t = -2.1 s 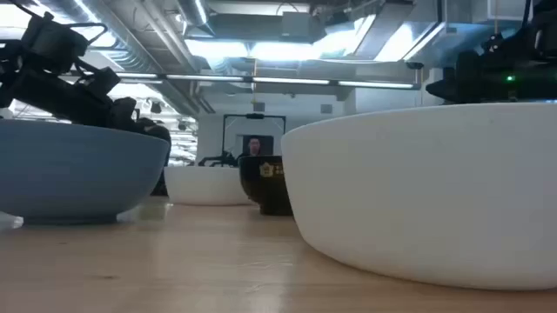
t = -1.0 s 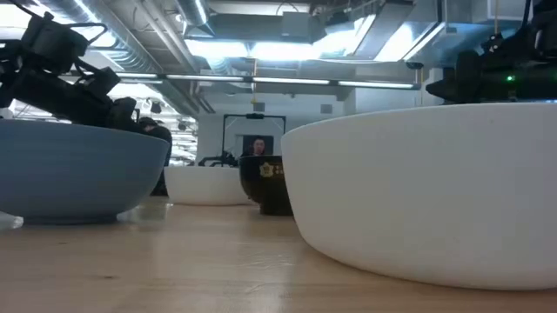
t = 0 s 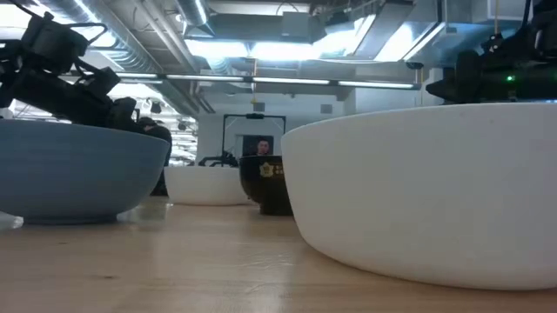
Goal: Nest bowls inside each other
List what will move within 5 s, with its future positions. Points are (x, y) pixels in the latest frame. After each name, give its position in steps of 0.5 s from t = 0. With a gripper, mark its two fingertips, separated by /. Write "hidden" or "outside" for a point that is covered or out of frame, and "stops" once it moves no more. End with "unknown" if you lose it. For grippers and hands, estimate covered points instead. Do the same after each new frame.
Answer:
robot's right gripper: (425, 88)/(427, 91) (425, 88)/(427, 91) (425, 88)/(427, 91) (425, 88)/(427, 91) (425, 88)/(427, 90) (425, 87)/(427, 89) (422, 77)/(423, 81) (420, 55)/(421, 59) (401, 67)/(400, 71) (394, 55)/(392, 61) (421, 58)/(415, 67)

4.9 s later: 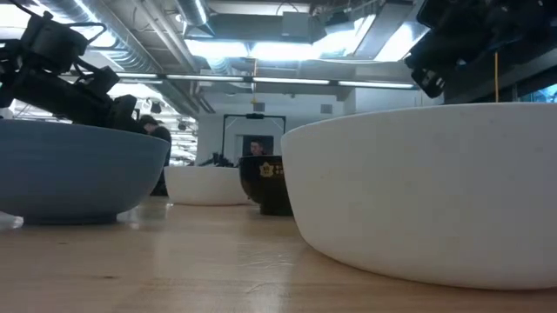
white bowl: (466, 195) (466, 195) (466, 195) (466, 195) (466, 195) (466, 195) (466, 194) (470, 189) (466, 147) (379, 115) (292, 82)
robot's right gripper: (413, 55)/(408, 63) (410, 80)/(405, 93) (390, 70)/(381, 107) (427, 84)/(412, 117) (405, 134)/(390, 155) (409, 158)/(397, 172) (414, 166)/(409, 172) (413, 170)/(411, 173) (401, 176)/(401, 176) (314, 92)/(314, 92) (284, 71)/(284, 71)

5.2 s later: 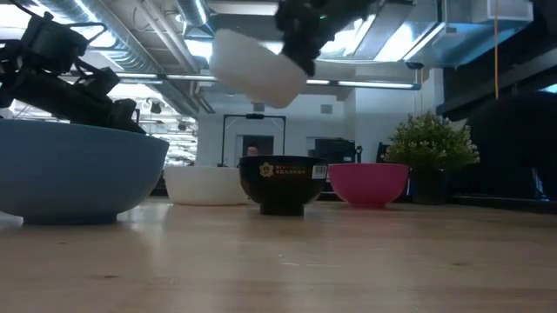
white bowl: (257, 70) (226, 119) (213, 130) (211, 135) (210, 155) (211, 165) (211, 171) stops
robot's right gripper: (267, 76)/(267, 76) (230, 111)/(230, 111) (226, 126)/(226, 126) (225, 125)/(225, 125) (223, 143)/(223, 143) (228, 150)/(229, 151) (222, 132)/(223, 134) (241, 79)/(241, 83) (257, 56)/(257, 58) (273, 34)/(273, 36) (280, 58)/(280, 60)

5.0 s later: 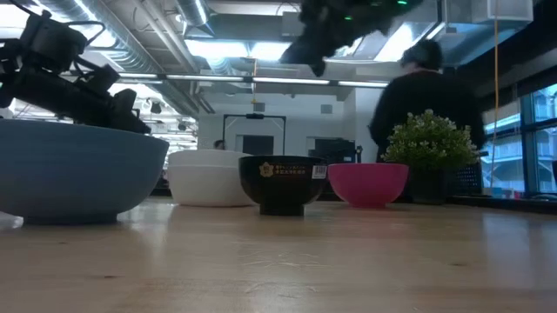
robot's left gripper: (147, 131)/(151, 130) (164, 101)/(166, 98) (166, 96)/(168, 92) (171, 59)/(170, 53) (175, 72)/(174, 65) (168, 111)/(169, 100) (146, 106)/(143, 90) (136, 105)/(132, 88) (116, 144)/(111, 133) (104, 147)/(96, 136) (93, 163)/(86, 155)
robot's right gripper: (280, 58)/(280, 60) (338, 62)/(337, 64) (382, 96)/(381, 98) (401, 92)/(400, 95) (397, 78)/(395, 80) (397, 78)/(395, 82) (393, 83)/(392, 86) stops

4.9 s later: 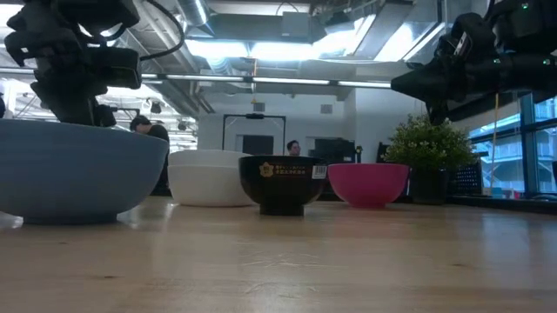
blue bowl: (70, 170) (66, 162) (61, 158) (132, 100) (192, 82) (212, 119) (209, 146) (211, 165) stops
robot's left gripper: (98, 157)/(91, 148) (89, 174)/(83, 169) (90, 170)/(90, 169) (157, 124)/(157, 123) (197, 83)/(197, 83) (211, 120)/(211, 120) (207, 143)/(207, 143) (209, 143)/(211, 141) (218, 136)/(219, 136) (252, 69)/(253, 65) (222, 70)/(222, 65)

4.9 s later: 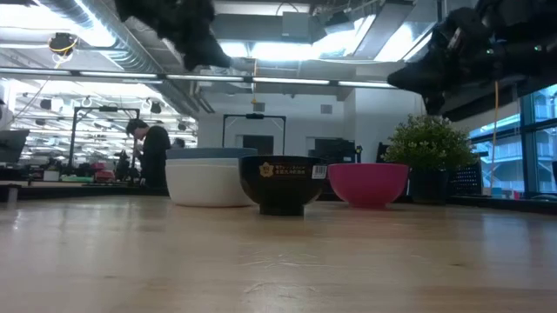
robot's left gripper: (229, 65)/(230, 61) (194, 78)/(195, 73) (176, 93)/(177, 88) stops
robot's right gripper: (388, 79)/(387, 82) (386, 82)/(386, 85) (389, 91)/(389, 93) (397, 114)/(398, 116) (396, 108)/(402, 121) (395, 107)/(402, 117) (390, 148)/(399, 153) (394, 155)/(404, 159) (393, 155)/(403, 160) (389, 168)/(399, 173) (392, 172)/(398, 175)

